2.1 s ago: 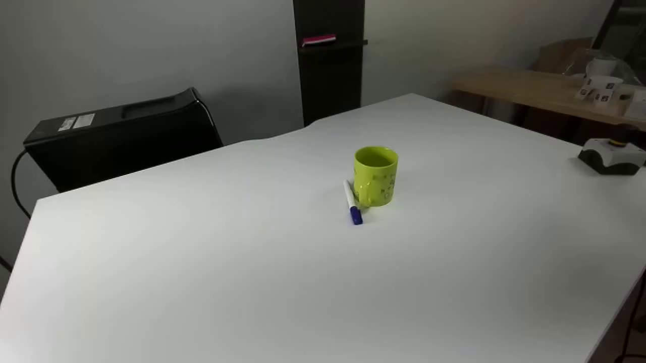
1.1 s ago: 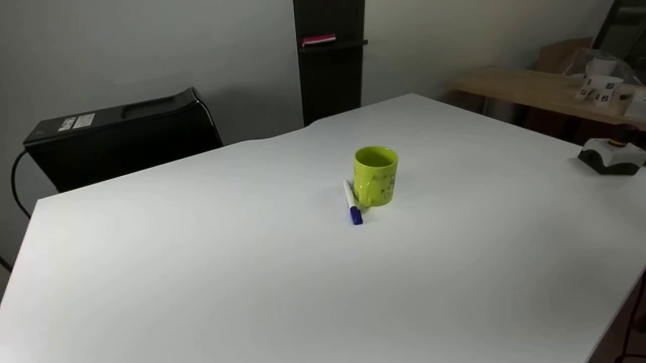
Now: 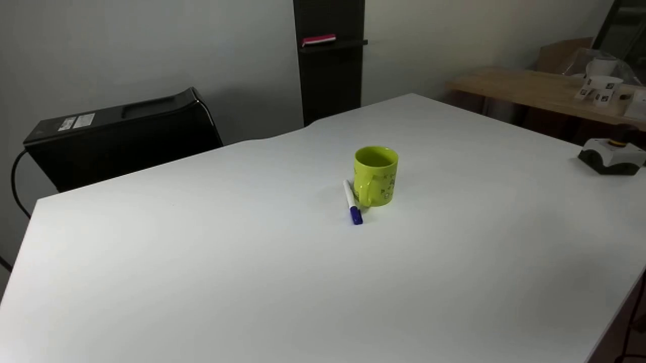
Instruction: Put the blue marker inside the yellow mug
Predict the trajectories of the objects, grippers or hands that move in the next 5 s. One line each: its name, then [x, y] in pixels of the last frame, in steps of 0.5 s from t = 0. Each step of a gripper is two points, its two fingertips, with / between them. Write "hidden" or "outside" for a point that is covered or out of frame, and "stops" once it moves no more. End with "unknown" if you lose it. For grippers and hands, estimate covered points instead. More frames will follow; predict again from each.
gripper: outside [642, 50]/[576, 62] [556, 94]/[487, 103] [533, 101]/[466, 110] [533, 101]/[466, 110] [549, 130]/[482, 145] [474, 172]/[415, 184] [415, 184]/[363, 191] [394, 175]/[346, 179] [391, 202]/[345, 205] [388, 205]/[342, 207]

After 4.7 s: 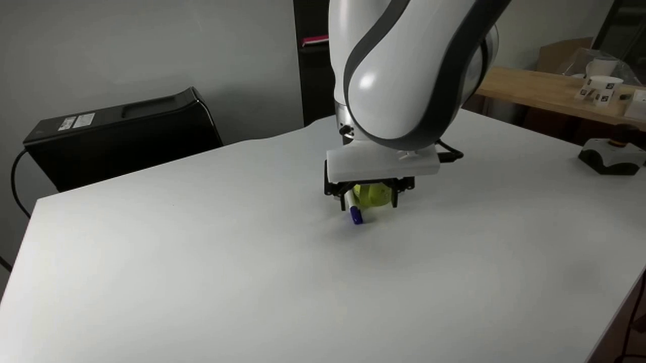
white marker with blue cap: [352, 203] [352, 203] [352, 203] [352, 203] [352, 203] [352, 201] [351, 197] [346, 192] [334, 178] [354, 155] [375, 132]
gripper: [391, 204]/[345, 207] [386, 207]/[340, 209] [384, 210]/[339, 212] [380, 210]/[335, 212] [379, 221]/[333, 222] [365, 220]/[340, 220] [357, 208]/[347, 208] [356, 206]/[346, 206] [337, 188]/[326, 189] [368, 139]/[355, 141] [386, 119]/[373, 119]

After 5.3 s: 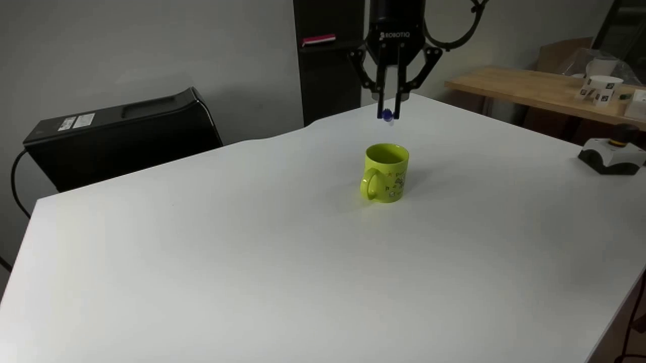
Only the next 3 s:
white marker with blue cap: [389, 117] [386, 132] [385, 145] [385, 151] [386, 158] [387, 163] [387, 168]
gripper: [395, 119]/[382, 119] [396, 132]/[383, 131] [391, 148]/[379, 146] [393, 153]/[381, 152] [394, 159]/[383, 158] [398, 158]/[371, 156] [394, 126]/[343, 128]

